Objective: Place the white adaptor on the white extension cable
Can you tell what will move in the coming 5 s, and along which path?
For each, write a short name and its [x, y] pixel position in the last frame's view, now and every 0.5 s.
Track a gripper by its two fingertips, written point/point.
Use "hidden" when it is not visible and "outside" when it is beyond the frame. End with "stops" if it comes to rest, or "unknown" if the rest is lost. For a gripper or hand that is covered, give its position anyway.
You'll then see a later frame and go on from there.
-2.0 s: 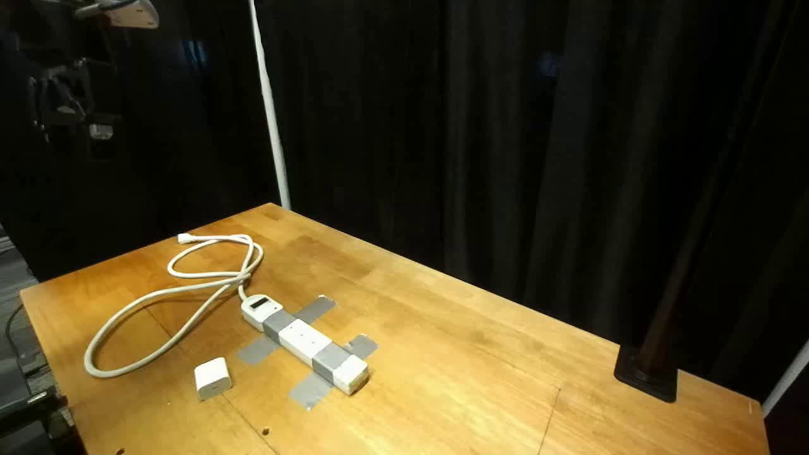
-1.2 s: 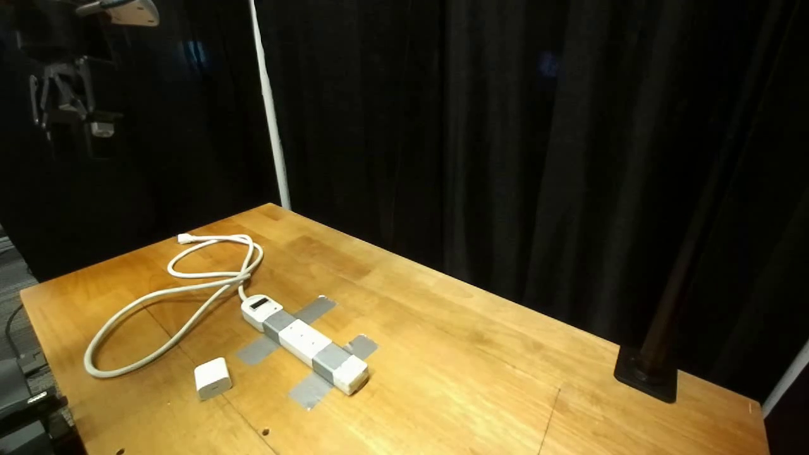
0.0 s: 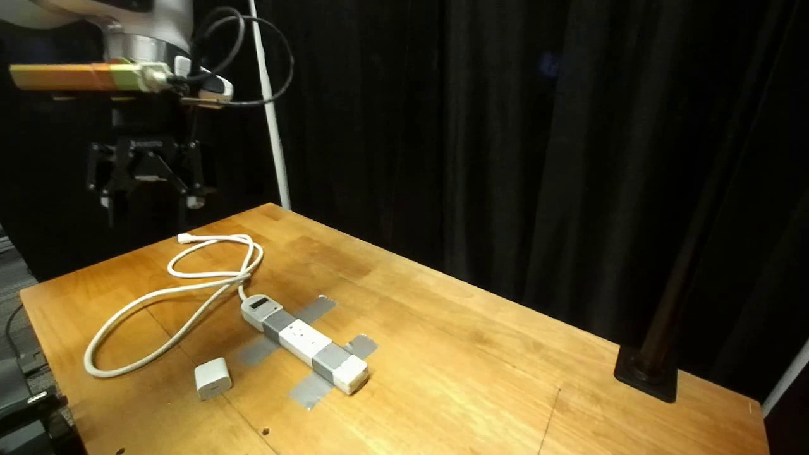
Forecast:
white adaptor: [212, 378] [212, 378] [212, 378] [218, 377] [235, 376] [241, 375] [241, 375] [243, 375] [239, 383] [227, 375] [243, 303]
gripper: [191, 228]/[126, 230] [231, 302]/[162, 308] [190, 352]/[116, 356] [196, 373]/[128, 371] [232, 377]/[160, 389] [264, 350]/[202, 379] [272, 354]/[216, 392] [261, 374]/[228, 397] [256, 391]/[225, 408] [241, 387]/[201, 394] [265, 306]/[226, 311]

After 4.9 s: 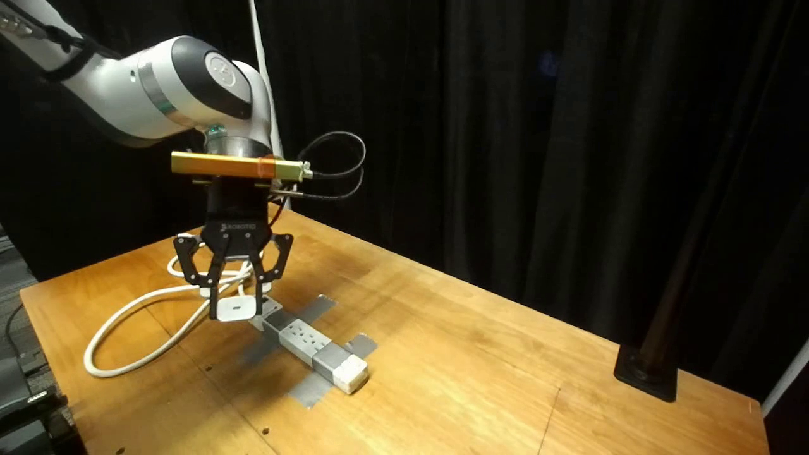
white adaptor: [236, 307] [284, 281] [305, 294] [307, 297] [301, 302] [302, 312] [302, 318] stops
gripper: [259, 314]/[220, 319] [308, 278]/[272, 287] [325, 288]/[295, 299] [327, 288]/[300, 300] [319, 294]/[293, 307] [321, 305]/[295, 317] [320, 309]/[295, 322] stops

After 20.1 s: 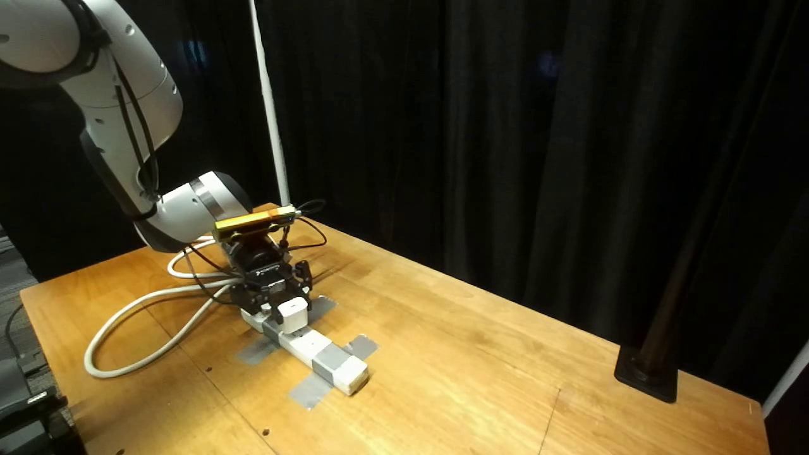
white adaptor: [292, 315] [291, 315] [278, 313] [289, 272] [311, 230] [320, 200] [319, 227] [315, 241] [313, 255] [322, 267] [331, 280]
gripper: [309, 306]/[284, 318] [310, 307]/[284, 319] [296, 310]/[267, 318] [301, 266]/[271, 273] [331, 228]/[303, 232] [339, 193]/[311, 196] [337, 224]/[312, 223] [339, 243]/[315, 242] [330, 251]/[305, 249] [331, 268]/[306, 270] [349, 279]/[325, 285]

